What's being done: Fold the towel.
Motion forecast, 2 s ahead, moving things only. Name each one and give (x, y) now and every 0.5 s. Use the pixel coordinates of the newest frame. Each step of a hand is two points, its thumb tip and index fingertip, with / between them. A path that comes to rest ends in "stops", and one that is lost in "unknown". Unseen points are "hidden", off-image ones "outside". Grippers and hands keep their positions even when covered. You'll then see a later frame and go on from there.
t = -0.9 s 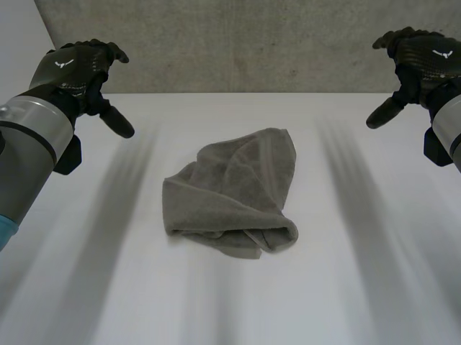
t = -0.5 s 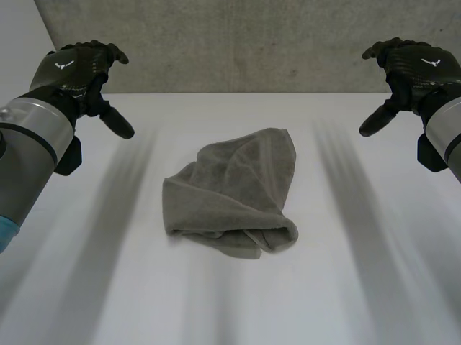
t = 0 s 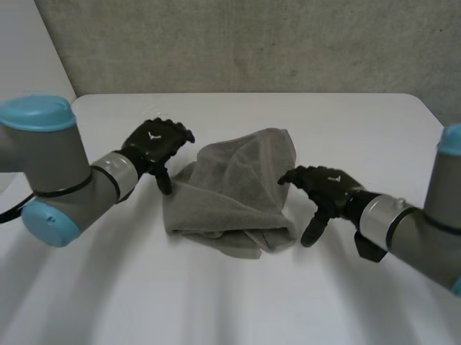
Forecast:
left hand: (168, 192)/(193, 142) (166, 204)/(185, 169) (165, 216)/(182, 188) (167, 210)/(180, 191) (168, 204)/(179, 191)
right hand: (305, 244)/(279, 183) (298, 246)/(278, 201) (293, 249)/(277, 213) (292, 239)/(279, 215) (291, 231)/(280, 216)

